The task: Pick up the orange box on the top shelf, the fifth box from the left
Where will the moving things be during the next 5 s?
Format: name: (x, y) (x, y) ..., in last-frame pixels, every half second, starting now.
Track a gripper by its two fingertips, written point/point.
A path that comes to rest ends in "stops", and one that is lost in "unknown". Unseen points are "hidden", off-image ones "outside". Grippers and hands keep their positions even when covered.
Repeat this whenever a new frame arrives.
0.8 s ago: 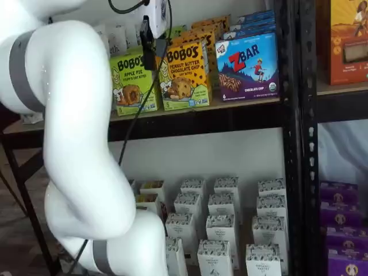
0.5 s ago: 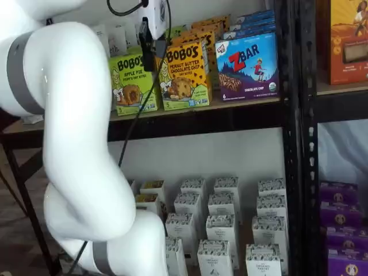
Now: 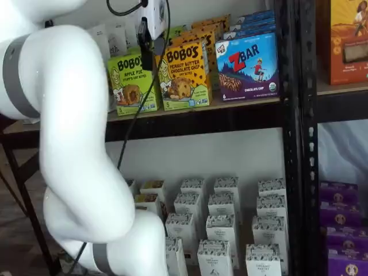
gripper: (149, 68)/(160, 54) (152, 65)/(163, 49) (158, 58)/(168, 41) (162, 51)/(171, 34) (165, 51)/(173, 34) (169, 56)/(177, 39) (171, 61)/(179, 45) (172, 63)/(180, 49) (173, 65)/(181, 50) (177, 68)/(184, 55) (177, 70)/(184, 58)

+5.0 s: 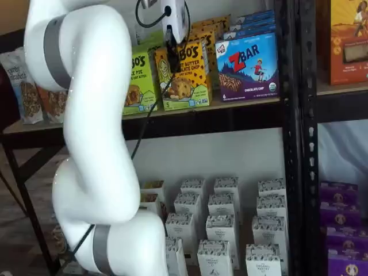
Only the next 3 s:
orange Bobo's peanut butter chocolate chip box: (183, 75) (183, 75) (183, 75) (182, 75) (180, 74) (175, 71) (167, 70)
gripper: (177, 70)/(184, 58) (177, 69)/(182, 60) (176, 68)/(181, 60) (177, 68)/(180, 62) (176, 66)/(179, 62) (170, 62)/(173, 57) (160, 59)/(163, 55)

